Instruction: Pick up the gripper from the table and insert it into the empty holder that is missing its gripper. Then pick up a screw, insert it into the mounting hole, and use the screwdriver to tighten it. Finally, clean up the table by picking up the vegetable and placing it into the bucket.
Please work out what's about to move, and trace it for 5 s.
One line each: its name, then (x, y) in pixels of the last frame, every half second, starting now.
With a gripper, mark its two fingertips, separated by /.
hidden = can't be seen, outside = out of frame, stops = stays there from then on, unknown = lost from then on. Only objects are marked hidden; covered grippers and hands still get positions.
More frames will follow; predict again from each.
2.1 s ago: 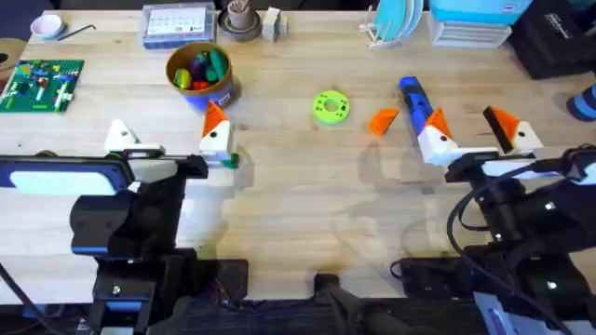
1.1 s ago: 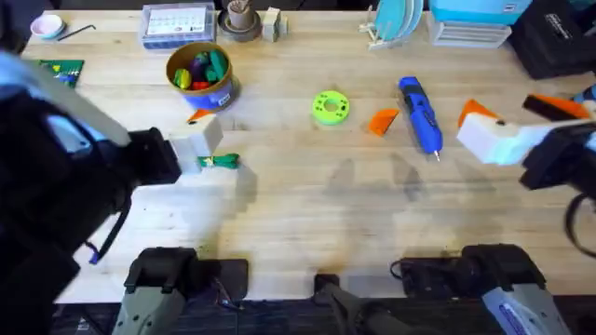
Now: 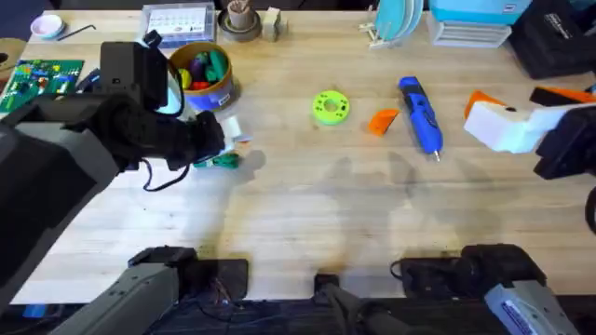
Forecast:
left gripper: (186, 126)/(250, 140) (204, 116)/(258, 116) (219, 108)/(266, 96) (222, 106)/(272, 95) (217, 93)/(271, 83) (143, 30)/(260, 50) (149, 73)/(255, 84) (179, 110)/(262, 116) (186, 118)/(264, 123) (186, 119)/(264, 124) (203, 121)/(278, 137)

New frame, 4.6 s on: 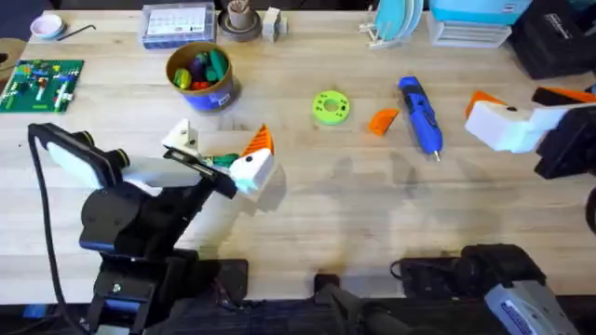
orange gripper finger: (383, 121) (383, 121) (383, 121) (383, 121) (383, 121) hidden (383, 121) (386, 119) (392, 108) (374, 109) (327, 131)
left gripper: (186, 119)/(264, 124) (208, 121)/(283, 143) (227, 124)/(298, 165) (233, 126)/(301, 173) (234, 126)/(303, 177) stops
right gripper: (478, 90)/(537, 88) (478, 90)/(537, 88) (475, 95)/(535, 92) (445, 101)/(501, 96) (392, 106)/(435, 94) (373, 131)/(410, 115) (369, 131)/(401, 114) (380, 120)/(390, 115) (390, 106)/(397, 106) (375, 103)/(381, 109) (330, 124)/(336, 132)

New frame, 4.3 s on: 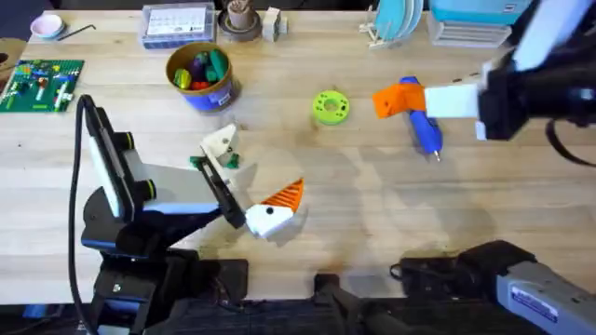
orange gripper finger: (393, 100) (346, 122) (299, 144) (260, 159) (252, 150) (248, 149) (242, 146) (236, 144) (237, 144) (244, 147) (250, 150)
left gripper: (234, 126)/(303, 178) (234, 126)/(303, 178) (234, 126)/(303, 178) (234, 126)/(303, 179) (237, 127)/(304, 182) (237, 126)/(304, 182) (232, 125)/(301, 178) (230, 124)/(300, 174) (234, 126)/(301, 177) (253, 135)/(304, 185) (272, 143)/(308, 194)
right gripper: (393, 94)/(399, 100) (348, 116)/(354, 123) (303, 137)/(309, 145) (265, 152)/(272, 161) (257, 143)/(265, 153) (253, 143)/(260, 152) (245, 138)/(252, 148) (234, 132)/(241, 144) (236, 129)/(243, 142) (247, 119)/(255, 133) (259, 109)/(268, 124)

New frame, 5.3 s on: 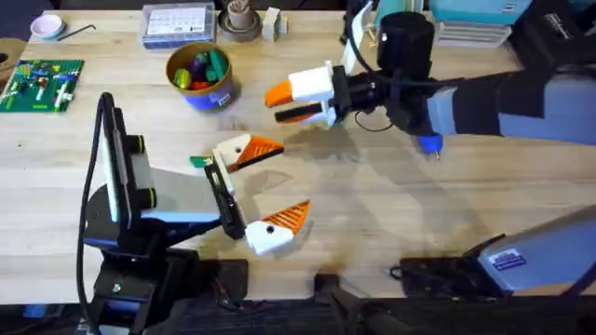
right gripper: (265, 102)/(276, 118) (307, 97)/(325, 103) (325, 99)/(345, 99) (328, 106)/(345, 103) (332, 113)/(345, 107) (337, 111)/(342, 108) (338, 109)/(342, 106) (342, 110)/(345, 108) (349, 114)/(352, 112) (351, 115)/(354, 114) (354, 112)/(357, 110)

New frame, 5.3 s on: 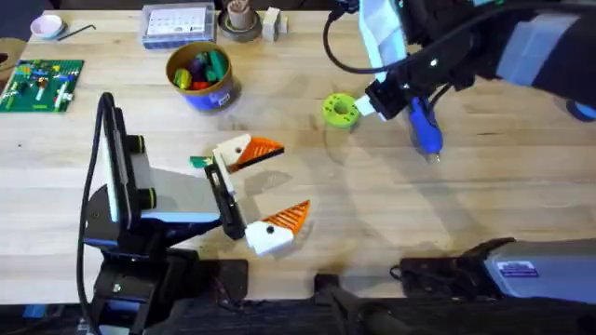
small black screw: hidden (330, 76) (274, 106) hidden hidden hidden hidden hidden hidden hidden hidden
right gripper: (357, 109)/(359, 107) (329, 73)/(332, 74) (272, 102)/(275, 104) (246, 134)/(249, 135) (236, 148)/(239, 150) stops

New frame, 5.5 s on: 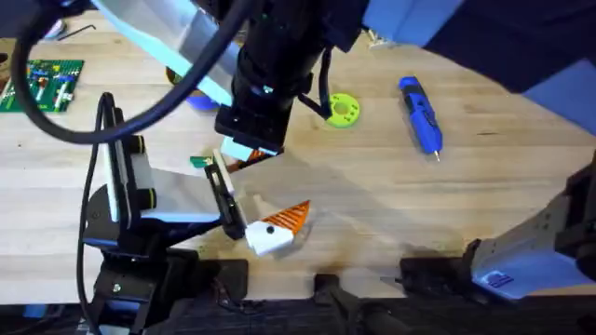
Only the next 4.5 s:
orange gripper finger: (254, 153) (254, 153) (254, 153) (254, 153) (254, 153) (259, 162) (266, 177) stops
small black screw: hidden hidden hidden hidden hidden (243, 162) (249, 177) stops
left gripper: (284, 150)/(310, 199) (284, 150)/(310, 199) (285, 150)/(310, 199) (285, 150)/(310, 199) (285, 150)/(310, 201) (289, 159)/(304, 191) (296, 172)/(297, 175) stops
right gripper: (237, 150)/(240, 152) (236, 151)/(240, 151) (236, 152)/(240, 150) (234, 166)/(241, 142) (239, 173)/(247, 131) (320, 94)/(345, 67) (425, 27)/(466, 16) (457, 34)/(505, 24) (411, 89)/(459, 81) (407, 100)/(446, 94)

